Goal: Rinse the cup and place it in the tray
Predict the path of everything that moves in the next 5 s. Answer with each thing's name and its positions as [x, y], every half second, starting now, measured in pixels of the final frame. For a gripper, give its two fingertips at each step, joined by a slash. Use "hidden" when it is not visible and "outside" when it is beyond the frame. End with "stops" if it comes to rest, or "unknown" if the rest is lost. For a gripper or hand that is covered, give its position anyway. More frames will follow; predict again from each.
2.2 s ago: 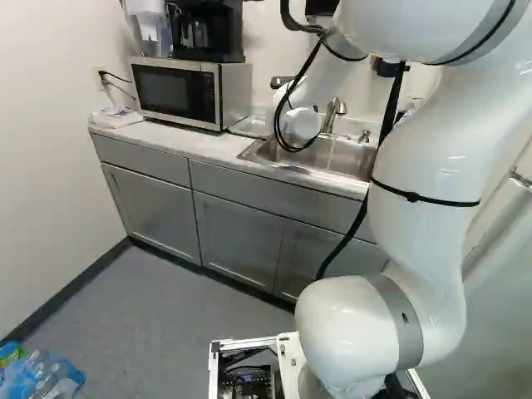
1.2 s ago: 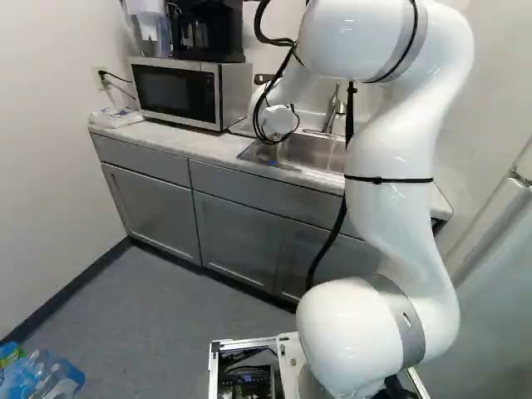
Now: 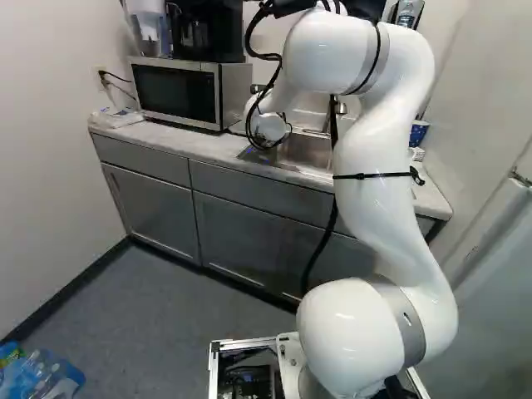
black robot gripper: [255, 114]/[270, 117] [255, 114]/[270, 117] [254, 114]/[273, 117] [248, 110]/[279, 115] [248, 104]/[280, 109] [249, 96]/[280, 101] [251, 88]/[282, 93] [255, 80]/[286, 85] [261, 73]/[293, 78] [267, 68]/[298, 73] [274, 67]/[305, 72]

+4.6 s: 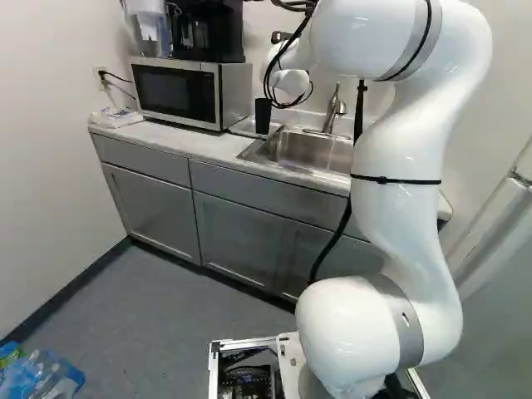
black robot gripper: [268, 67]/[299, 72] [275, 67]/[307, 72] [283, 67]/[315, 72] [290, 67]/[322, 72] [301, 70]/[332, 75] [303, 73]/[335, 78] [300, 76]/[334, 81] [301, 79]/[336, 84] [302, 82]/[337, 87] [304, 85]/[340, 90] [310, 88]/[348, 93]

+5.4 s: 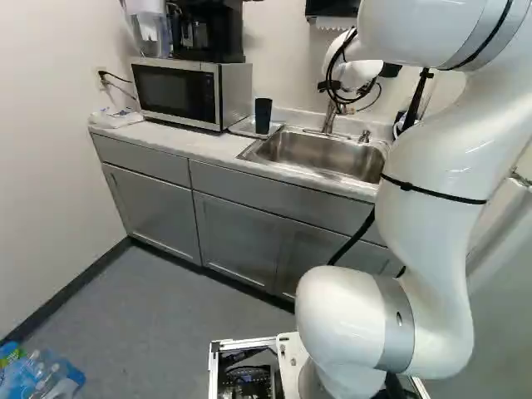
dark blue cup: [263, 116] [263, 116] [263, 116] [263, 116] [264, 115] [267, 115] [275, 115] [289, 113] [301, 111] [282, 109] [264, 107]
metal faucet handle: [337, 94] hidden hidden [337, 94] [337, 94] [338, 95] [343, 95] hidden hidden hidden [305, 88]
black robot gripper: [318, 90]/[357, 95] [323, 100]/[365, 104] [324, 111]/[370, 115] [322, 123]/[371, 126] [321, 128]/[372, 131] stops

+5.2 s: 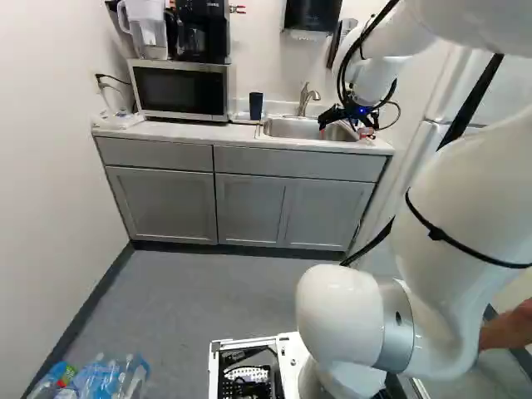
black robot gripper: [321, 129]/[372, 131] [319, 130]/[370, 133] [317, 132]/[369, 135] [312, 137]/[364, 140] [304, 144]/[356, 148] [293, 155]/[346, 160] [281, 166]/[337, 172] [275, 175]/[332, 181] [271, 181]/[329, 188] [269, 184]/[327, 191] [269, 185]/[327, 192]

